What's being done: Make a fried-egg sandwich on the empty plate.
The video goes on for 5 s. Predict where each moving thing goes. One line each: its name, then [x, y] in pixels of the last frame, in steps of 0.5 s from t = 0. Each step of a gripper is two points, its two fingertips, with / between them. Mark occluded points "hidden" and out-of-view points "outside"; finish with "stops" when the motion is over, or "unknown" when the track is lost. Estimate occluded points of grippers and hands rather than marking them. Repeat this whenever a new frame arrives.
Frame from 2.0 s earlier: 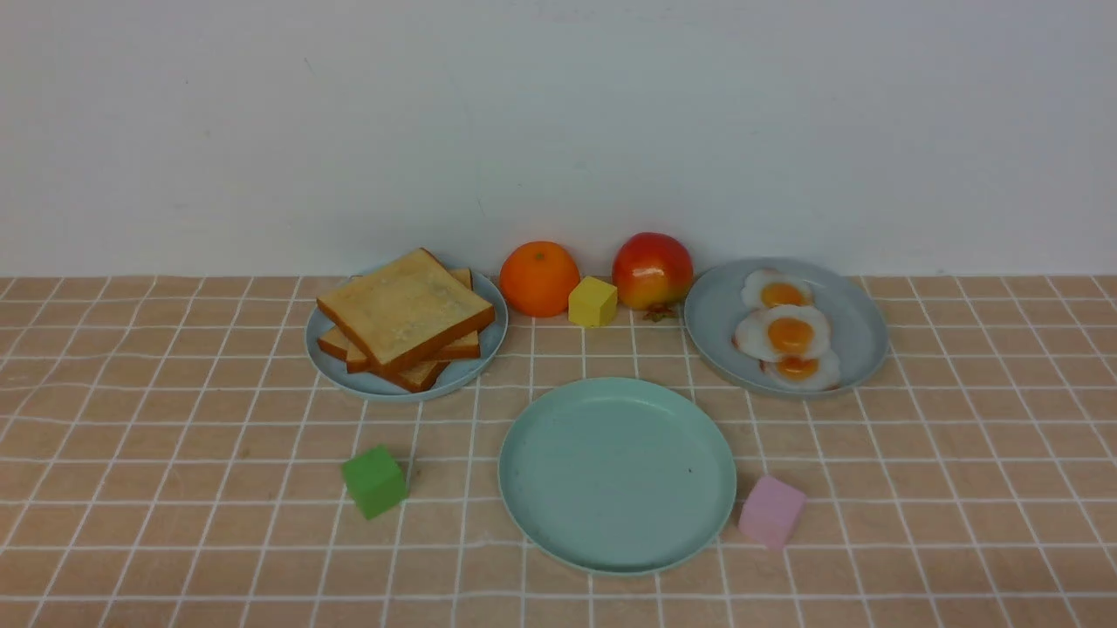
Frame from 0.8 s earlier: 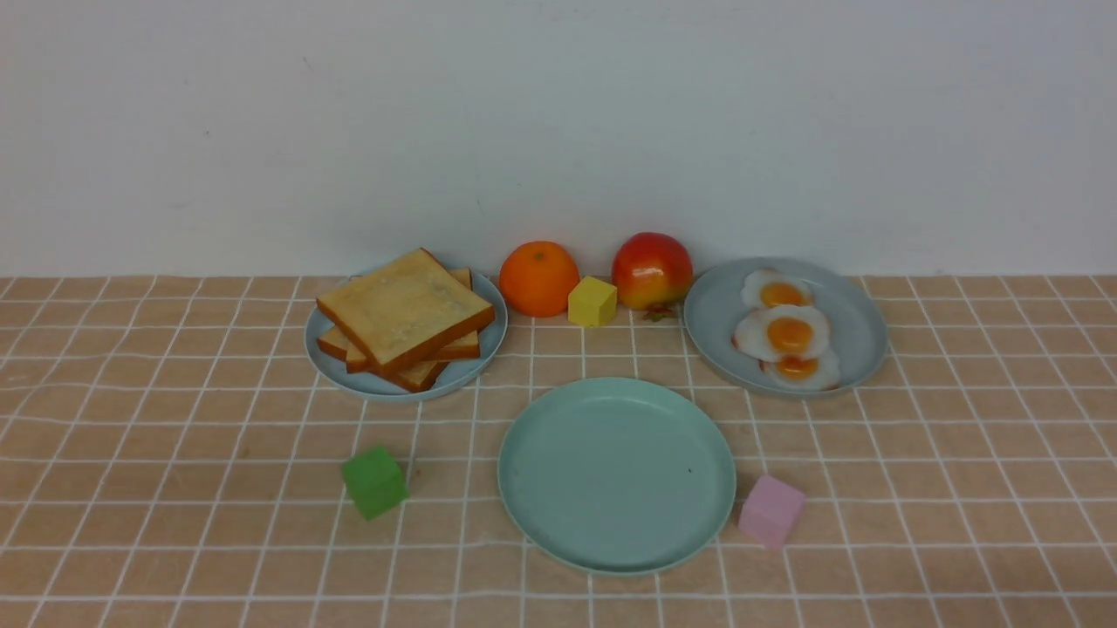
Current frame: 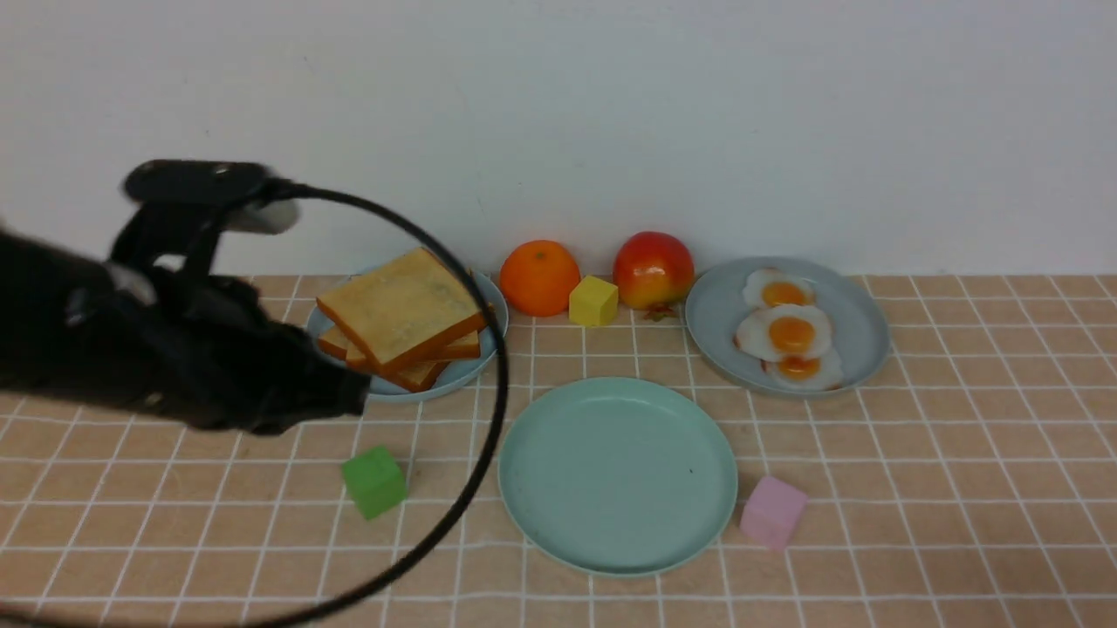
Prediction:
toast slice: [405, 309] [405, 309] [403, 310] [402, 307] [442, 326] [618, 456] [613, 471] stops
robot's left gripper: [337, 399]/[337, 399] [418, 316]/[419, 316] [420, 307]/[455, 335] [430, 328]/[441, 338] [516, 308]/[520, 311] [651, 471]/[653, 476] [622, 443]/[658, 497] [609, 189]/[609, 189] [385, 381]/[385, 382] [376, 368]/[377, 368] [392, 382]/[392, 382]
robot's right gripper: outside outside outside outside outside outside outside [938, 370]/[989, 375] [847, 310]/[882, 321] [807, 296]/[836, 311] [798, 294]/[826, 311]

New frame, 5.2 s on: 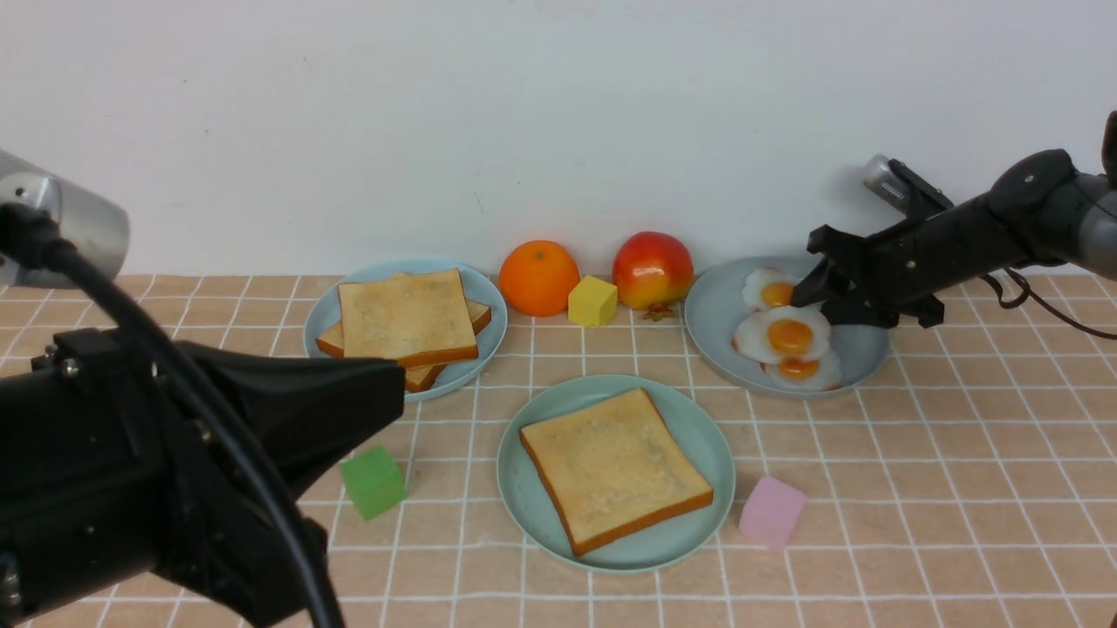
fried egg: [782, 335] [782, 336] [782, 337] [782, 332] [769, 307] [699, 335] [598, 446] [614, 458] [623, 471] stops
robot's left gripper: [391, 387]/[391, 387] [390, 391]/[390, 391] [394, 393]/[395, 394] [394, 393]/[396, 395] [386, 389]/[388, 390] [347, 410]/[351, 413] [342, 415]/[347, 418] [339, 427]/[345, 431] [448, 465]/[448, 465] [390, 322]/[391, 323] [403, 331]/[422, 365]
robot's right gripper: [795, 299]/[822, 316] [817, 298]/[847, 318] [796, 303]/[830, 330] [803, 317]/[812, 324] [822, 239]/[829, 244] [669, 354]/[676, 357] [616, 399]/[624, 403] [637, 387]/[675, 402] [970, 288]/[979, 287] outside outside

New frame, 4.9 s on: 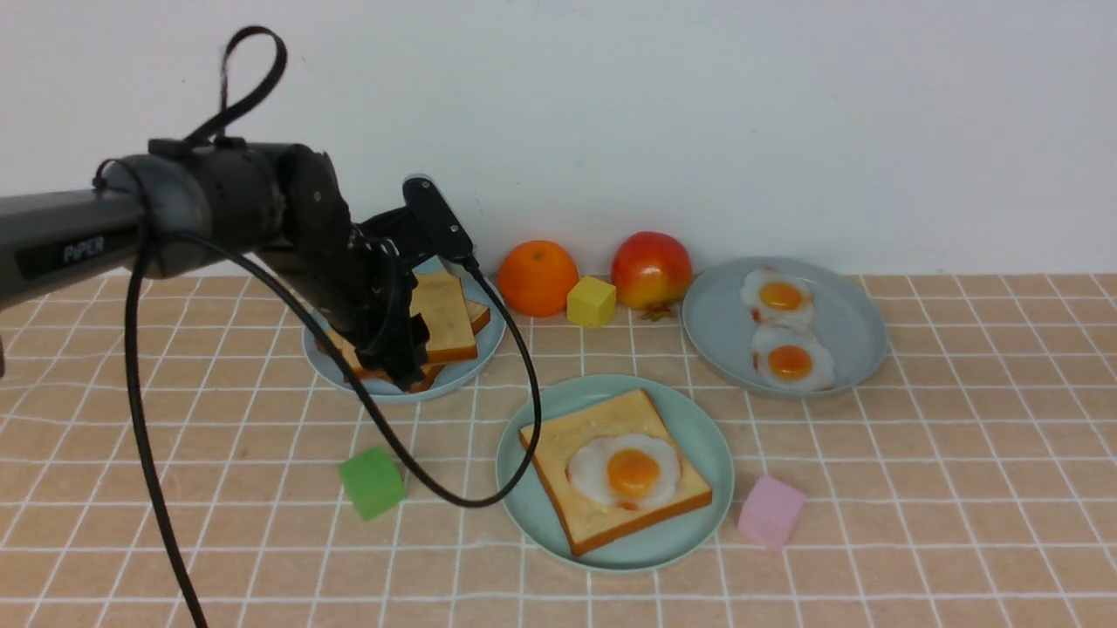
toast slice: [408, 324] [408, 324] [406, 319] [504, 357] [587, 411] [614, 457] [620, 466] stops
robot's left gripper: [402, 330]/[420, 363] [406, 339]/[421, 368] [414, 351]/[417, 358] [476, 296]/[478, 299] [634, 473]/[635, 476] [646, 495]/[648, 499] [638, 477]/[662, 521] [644, 313]/[645, 313] [324, 477]/[324, 477] [250, 558]/[250, 558] [254, 566]/[254, 567]
robot's right gripper: outside [1115, 430]/outside [1113, 442]/outside outside outside outside outside outside outside outside outside

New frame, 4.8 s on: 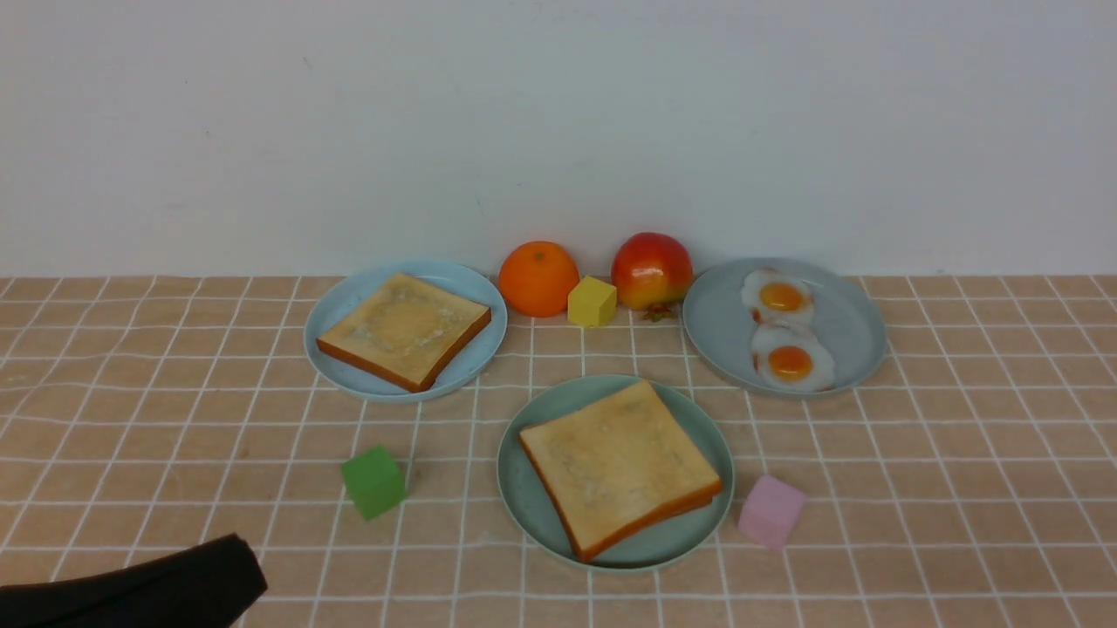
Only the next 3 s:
robot's left gripper: [254, 566]/[254, 567] [254, 567]/[254, 567] [257, 568]/[257, 569] [256, 567]/[259, 571] [228, 547]/[230, 549] outside outside

